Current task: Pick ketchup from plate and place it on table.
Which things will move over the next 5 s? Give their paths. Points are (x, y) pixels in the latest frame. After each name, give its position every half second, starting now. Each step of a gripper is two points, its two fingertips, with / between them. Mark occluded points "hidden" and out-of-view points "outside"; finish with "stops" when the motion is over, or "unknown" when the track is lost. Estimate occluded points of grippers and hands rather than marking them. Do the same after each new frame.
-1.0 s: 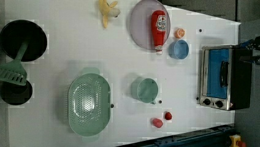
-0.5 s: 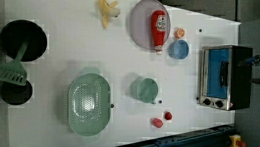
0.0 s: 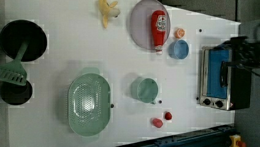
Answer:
red ketchup bottle: (159, 30) (159, 30) (159, 30) (159, 30) (157, 29) (160, 29) (165, 29) (179, 38) (197, 50) (216, 63) (190, 79)
black robot gripper: (213, 48)/(225, 64) (177, 54)/(191, 62) (168, 46)/(181, 51) (161, 34)/(174, 38) (152, 29)/(165, 33) (150, 28)/(164, 32) (155, 28)/(169, 32) (168, 36)/(183, 40) (187, 49)/(201, 52) (205, 61)/(219, 65) (180, 77)/(194, 81)

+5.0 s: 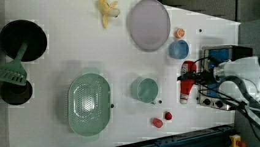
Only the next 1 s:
red ketchup bottle: (187, 80) (171, 82) (170, 83)
black robot gripper: (177, 79)/(191, 82) (169, 80)/(180, 86) (179, 68)/(191, 75)

